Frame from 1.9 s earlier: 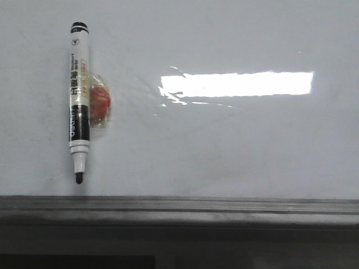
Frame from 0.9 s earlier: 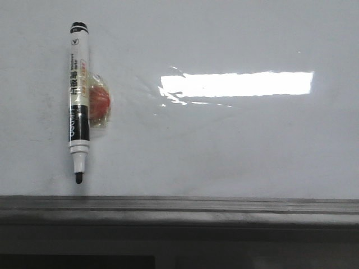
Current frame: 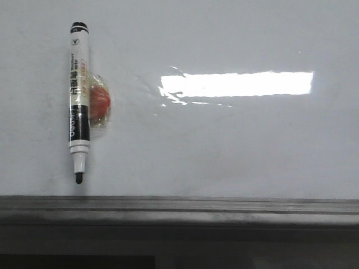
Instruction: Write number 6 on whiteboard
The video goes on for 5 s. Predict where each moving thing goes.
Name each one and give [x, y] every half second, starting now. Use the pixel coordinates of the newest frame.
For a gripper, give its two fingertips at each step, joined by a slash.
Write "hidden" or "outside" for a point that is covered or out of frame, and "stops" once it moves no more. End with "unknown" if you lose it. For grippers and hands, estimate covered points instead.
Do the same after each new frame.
left gripper: outside outside outside outside outside outside outside outside [30, 93]/[13, 110] [88, 119]/[66, 124] [114, 128]/[92, 124]

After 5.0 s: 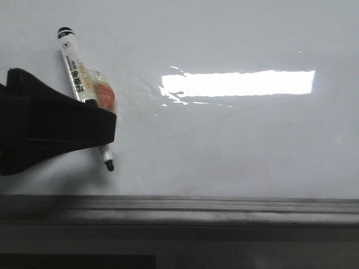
whiteboard marker with taped red magnet: [90, 95] [89, 84] [95, 83] [110, 98] [122, 108] [127, 106] [140, 119] [150, 102] [169, 20] [166, 0] [168, 23]
left gripper: [114, 128]/[93, 124] [101, 123]/[84, 122] [93, 130]/[79, 128] [94, 157]/[81, 149] [95, 178]/[82, 166] [99, 177]/[86, 166] [108, 194]/[96, 180] [101, 159]/[84, 154] [35, 20]/[0, 45] outside outside
right gripper: outside outside outside outside [310, 68]/[329, 75] [149, 76]/[196, 73] [111, 89]/[160, 86] [122, 73]/[166, 73] [146, 7]/[184, 12] outside [156, 6]/[187, 11]

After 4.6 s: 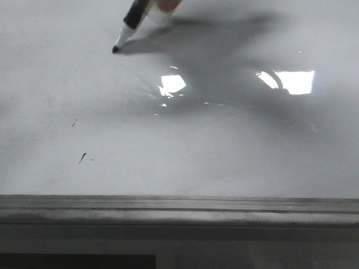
whiteboard marker with taped red magnet: [163, 0] [169, 29] [145, 45] [122, 61] [99, 74] [82, 74] [54, 66] [37, 77] [39, 79] stops
left gripper: outside outside outside outside [107, 144]/[79, 134] [92, 137]/[68, 128] [69, 116]/[51, 115] [56, 119]/[38, 120] [71, 99]/[19, 120] outside outside
right gripper: outside [156, 6]/[187, 11] [127, 17]/[163, 21] [97, 29]/[139, 32] [71, 37]/[121, 41] [58, 31]/[126, 45] [49, 28]/[130, 50] [49, 31]/[131, 52] [46, 27]/[122, 49] outside outside

